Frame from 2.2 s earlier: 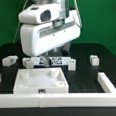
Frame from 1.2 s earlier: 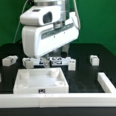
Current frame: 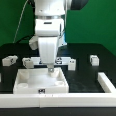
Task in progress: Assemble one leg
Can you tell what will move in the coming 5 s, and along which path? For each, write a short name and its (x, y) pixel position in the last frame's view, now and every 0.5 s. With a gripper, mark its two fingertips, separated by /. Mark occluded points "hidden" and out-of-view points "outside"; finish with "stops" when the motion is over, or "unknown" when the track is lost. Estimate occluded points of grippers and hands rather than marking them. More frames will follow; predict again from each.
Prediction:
white square tabletop: (41, 81) (41, 81) (41, 81) (41, 81) (41, 81) (40, 83) (44, 83) (60, 83) (72, 83) (77, 83) (78, 84)
gripper: (51, 72)/(52, 64) (50, 74)/(49, 65) (48, 73)/(46, 65) (45, 78)/(44, 70) (45, 76)/(45, 71) (45, 73)/(45, 73) (47, 74)/(47, 73) (64, 74)/(64, 73) (74, 74)/(74, 73) (79, 74)/(79, 73) (80, 74)/(79, 74)

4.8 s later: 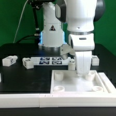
gripper: (79, 74)/(79, 73) (79, 74)/(79, 74) (80, 76)/(79, 72) (80, 79)/(78, 70) (80, 69)/(79, 62) (79, 64)/(79, 57) (75, 62)/(85, 58) (80, 60)/(95, 58) (84, 60)/(99, 59) (88, 58)/(103, 57) (86, 57)/(100, 56)

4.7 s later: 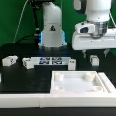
white table leg with tags: (95, 60) (95, 60) (95, 60) (95, 60) (95, 60) (94, 60) (94, 60) (94, 56) (96, 50) (97, 51) (97, 52)
gripper: (88, 58)/(103, 57) (86, 56)/(100, 56) (88, 56)/(102, 55) (88, 57)/(102, 57) (88, 58)/(101, 57) (89, 59)/(100, 58) (91, 59)/(97, 58) (92, 57)/(98, 57) (93, 47)/(99, 46) (94, 49)/(100, 48) (93, 50)/(99, 49)

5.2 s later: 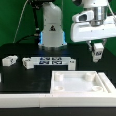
white table leg with tags: (98, 52) (96, 49) (96, 48) (93, 52) (94, 57) (95, 59) (97, 67) (99, 72) (99, 73) (99, 75) (99, 76)
gripper: (94, 50)/(100, 49) (91, 47)/(98, 45) (91, 46)/(98, 45) (87, 49)/(95, 48) (88, 55)/(96, 53) (88, 56)/(97, 55) (91, 66)/(100, 64) (91, 69)/(100, 68) (92, 71)/(101, 69) (92, 74)/(101, 73) (89, 75)/(103, 73)

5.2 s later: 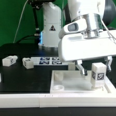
white square tabletop: (78, 83) (78, 83) (78, 83) (78, 83) (78, 83) (78, 83) (78, 83) (78, 83) (78, 83) (79, 83) (80, 83)
white table leg with tags: (98, 76) (98, 76) (98, 76) (98, 76) (98, 76) (98, 76) (98, 76) (97, 76) (96, 76) (98, 77) (100, 77)
gripper: (87, 75)/(105, 72) (86, 75)/(106, 72) (88, 68)/(108, 65) (87, 68)/(107, 64) (87, 67)/(107, 63) (83, 74)/(103, 68) (85, 75)/(106, 70) (85, 78)/(107, 73) (92, 76)/(101, 74) (92, 76)/(103, 75) (94, 75)/(104, 78)

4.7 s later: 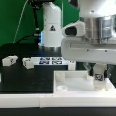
white table leg with tags: (100, 77) (101, 77) (103, 77) (103, 77) (103, 77) (103, 77) (103, 77) (102, 77) stops
gripper: (93, 76)/(104, 77) (94, 75)/(103, 78) (90, 73)/(109, 79) (89, 76)/(113, 76) (93, 78)/(115, 74) (94, 79)/(113, 74) (93, 75)/(112, 71) (97, 75)/(108, 72) (98, 74)/(107, 72) (98, 73)/(108, 73) (99, 72)/(108, 75)

